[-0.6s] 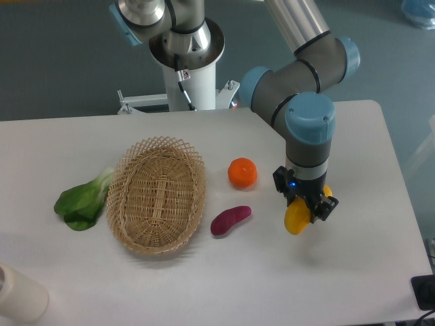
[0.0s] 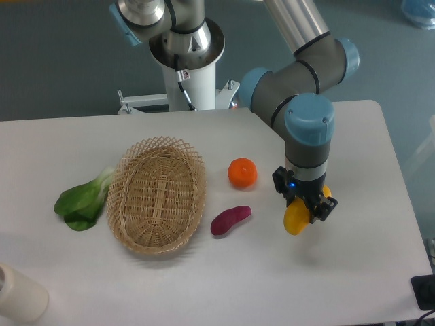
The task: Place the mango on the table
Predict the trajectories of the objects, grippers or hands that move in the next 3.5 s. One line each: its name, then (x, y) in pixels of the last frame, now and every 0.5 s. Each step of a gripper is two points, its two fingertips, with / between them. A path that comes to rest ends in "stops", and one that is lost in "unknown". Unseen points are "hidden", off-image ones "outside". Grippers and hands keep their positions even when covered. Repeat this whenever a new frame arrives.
yellow mango: (306, 209) (300, 211) (294, 212) (291, 212) (289, 215) (285, 223) stops
gripper: (310, 218)/(293, 207) (309, 219)/(292, 207) (301, 219)/(285, 207) (294, 222)/(277, 209) (299, 220)/(276, 203) (298, 226)/(269, 204) (306, 228)/(274, 206) (313, 224)/(283, 196)

